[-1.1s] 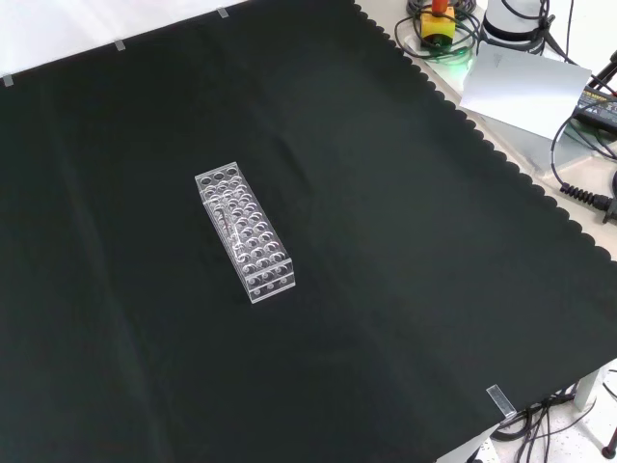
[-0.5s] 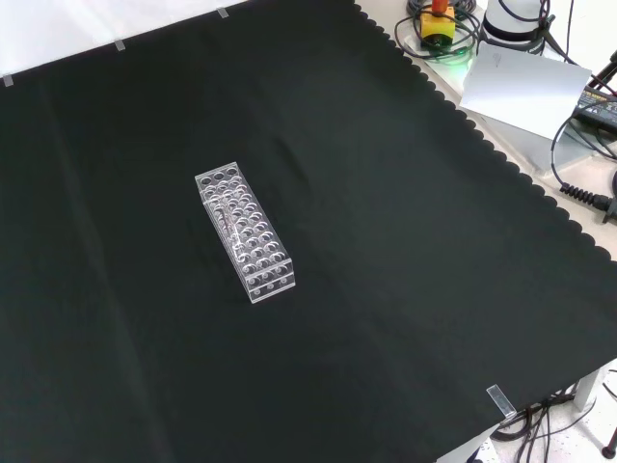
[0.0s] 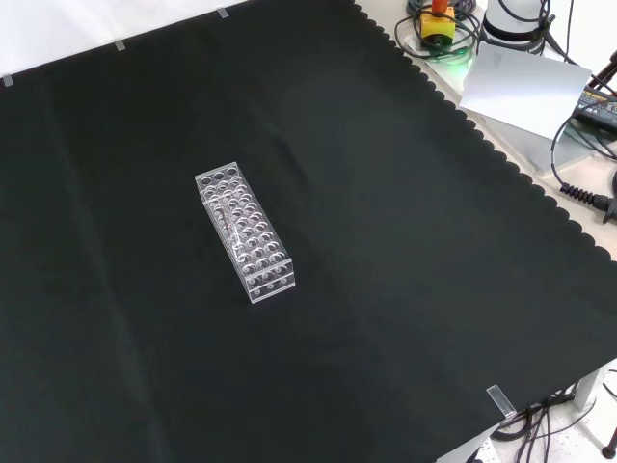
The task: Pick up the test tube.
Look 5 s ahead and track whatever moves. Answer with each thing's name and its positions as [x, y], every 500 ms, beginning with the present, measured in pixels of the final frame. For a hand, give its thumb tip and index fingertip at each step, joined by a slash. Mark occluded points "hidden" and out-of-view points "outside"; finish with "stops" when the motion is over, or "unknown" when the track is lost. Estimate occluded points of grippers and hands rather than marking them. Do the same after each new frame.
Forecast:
white five-fingered robot hand: outside outside outside outside [260, 101]/[180, 99] [256, 140]/[180, 146] [252, 175]/[180, 187] [246, 188]/[182, 200] [243, 192]/[186, 203] [247, 198]/[199, 208] [251, 208]/[204, 217]

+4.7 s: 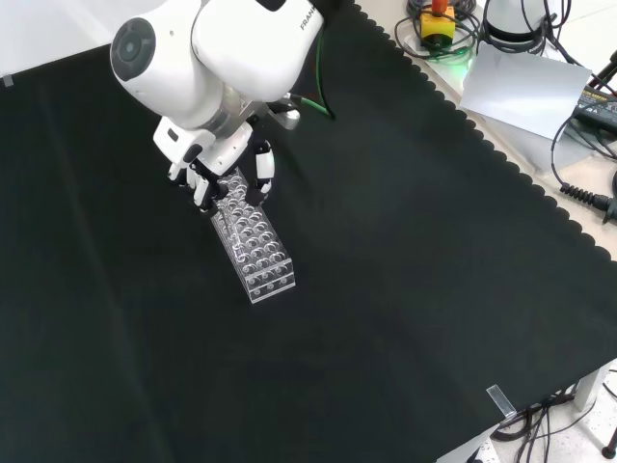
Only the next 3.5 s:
clear glass test tube: [229, 234] [229, 234] [232, 234] [235, 233] [236, 232] [237, 231] [233, 223] [227, 209]
white five-fingered robot hand: [253, 201]/[207, 212] [250, 212]/[202, 220] [249, 213]/[210, 222] [247, 214]/[216, 224] [245, 216]/[219, 224] [245, 220]/[222, 222] [240, 211]/[217, 212] [234, 197]/[209, 197]

